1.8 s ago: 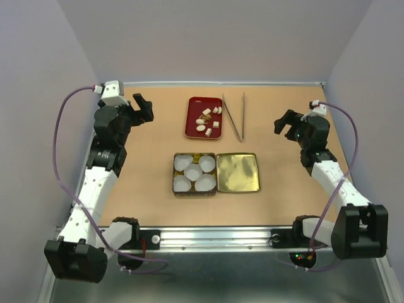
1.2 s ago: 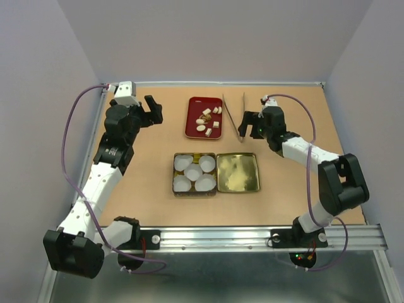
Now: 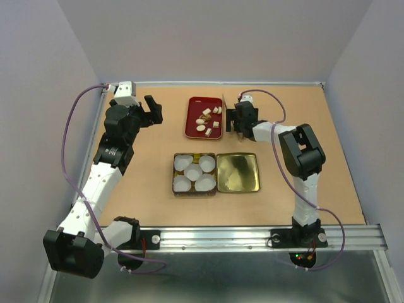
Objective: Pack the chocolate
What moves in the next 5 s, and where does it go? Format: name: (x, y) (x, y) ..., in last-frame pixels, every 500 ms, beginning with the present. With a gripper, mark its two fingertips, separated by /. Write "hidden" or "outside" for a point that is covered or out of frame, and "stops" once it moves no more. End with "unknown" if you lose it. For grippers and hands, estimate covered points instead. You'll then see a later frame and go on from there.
metal tongs: (237, 117) (237, 118) (241, 115) (247, 107) (231, 125) (219, 145) (219, 145) (215, 137) stops
robot's right gripper: (231, 125)/(248, 125) (232, 122)/(244, 122) (238, 115)/(245, 115) (245, 109)/(252, 109) (226, 130)/(233, 128) (219, 148)/(226, 146) (218, 148)/(226, 145) (214, 141)/(222, 138) (212, 141)/(220, 139) stops

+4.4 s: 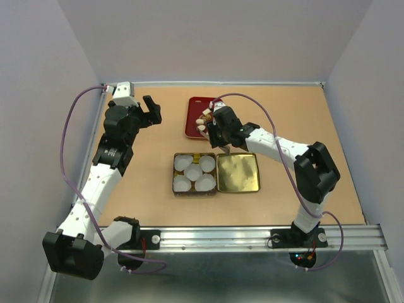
metal tongs: (215, 139) (214, 139) (214, 137) (210, 145) (208, 154) (207, 161) (207, 157) (208, 143) (213, 135) stops
round white chocolate: (201, 128) (201, 128) (201, 126) (190, 136) (183, 147) (183, 158) (185, 161) stops
robot's right gripper: (211, 141)/(219, 139) (213, 143)/(219, 141) (213, 139)/(219, 137) (211, 138)/(216, 135) (209, 164)/(213, 161) (208, 167)/(213, 163) (209, 166)/(215, 162) (205, 140)/(212, 136) (214, 137)/(222, 133) stops

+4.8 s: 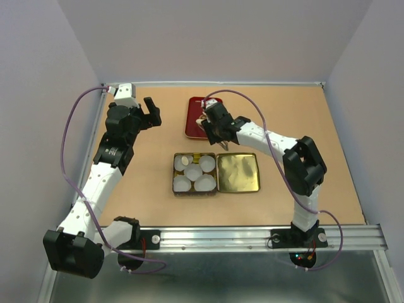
metal tongs: (214, 135) (213, 135) (214, 133) (214, 131) (213, 132) (212, 133) (211, 131) (213, 131) (216, 131) (219, 153) (220, 166)
oval white chocolate: (200, 122) (199, 121) (197, 120) (196, 120) (195, 119) (195, 119) (196, 119) (196, 119) (195, 119) (194, 144) (192, 161)
robot's right gripper: (212, 138)/(220, 134) (213, 138)/(218, 135) (214, 133)/(218, 131) (214, 128)/(219, 125) (212, 138)/(219, 134) (210, 136)/(217, 132) (211, 135)/(215, 132) (211, 123)/(215, 121) (216, 136)/(220, 134) (222, 161)/(225, 159) (222, 170)/(225, 168)

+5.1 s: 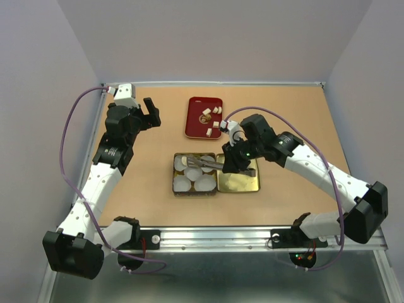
metal tongs: (220, 167) (220, 166) (223, 155) (226, 143) (225, 140) (223, 141) (220, 141) (221, 141) (219, 134) (222, 146) (227, 160)
rectangular white chocolate: (209, 132) (209, 132) (209, 132) (209, 132) (209, 132) (209, 132) (209, 132) (210, 131) (204, 121) (202, 135) (204, 153)
robot's right gripper: (222, 171)/(225, 168) (222, 171)/(226, 167) (225, 162)/(230, 158) (224, 144)/(230, 141) (222, 142)/(230, 140) (219, 146)/(227, 144) (216, 144)/(224, 142) (220, 143)/(223, 142) (220, 135)/(224, 134) (223, 161)/(226, 159) (227, 165)/(230, 163)

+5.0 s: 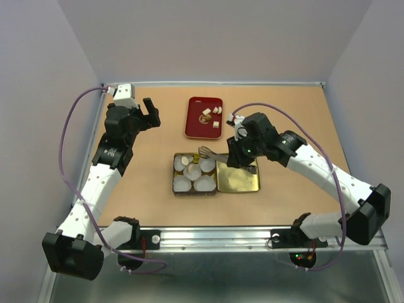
metal tongs: (227, 160) (229, 164) (229, 164) (230, 145) (228, 135) (226, 135) (224, 135) (223, 137) (223, 136) (221, 137) (215, 146)
rectangular white chocolate: (204, 153) (208, 159) (206, 166) stops
square white chocolate: (216, 124) (216, 124) (216, 124) (216, 124) (216, 124) hidden hidden hidden hidden hidden (189, 139)
robot's right gripper: (227, 165)/(230, 163) (229, 169)/(233, 167) (229, 169)/(234, 166) (230, 143)/(237, 141) (229, 139)/(235, 137) (224, 136)/(231, 134) (222, 136)/(229, 134) (221, 139)/(228, 137) (222, 138)/(227, 136) (222, 127)/(227, 126) (216, 146)/(219, 144)

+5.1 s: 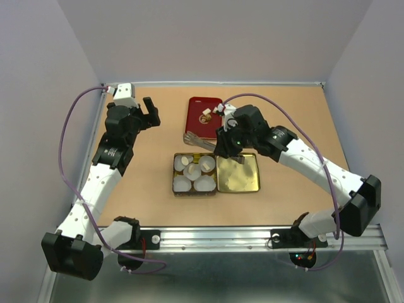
metal tongs: (213, 148) (209, 166) (208, 177) (209, 174) (210, 165) (209, 142) (221, 128) (222, 128) (221, 131) (221, 131) (223, 121)
square white chocolate: (189, 139) (182, 162) (180, 177) (180, 182) (180, 185) stops
caramel-brown chocolate: (208, 117) (208, 117) (208, 117) (208, 117) (208, 117) hidden (208, 117) (208, 117) (208, 117) (209, 116) (206, 104)
robot's right gripper: (214, 153)/(217, 150) (210, 174)/(212, 171) (211, 181)/(214, 178) (211, 183)/(215, 179) (212, 180)/(215, 176) (205, 145)/(211, 142) (221, 130)/(228, 127) (221, 131)/(228, 128) (220, 134)/(227, 131) (221, 134)/(225, 132) (223, 127)/(227, 125)

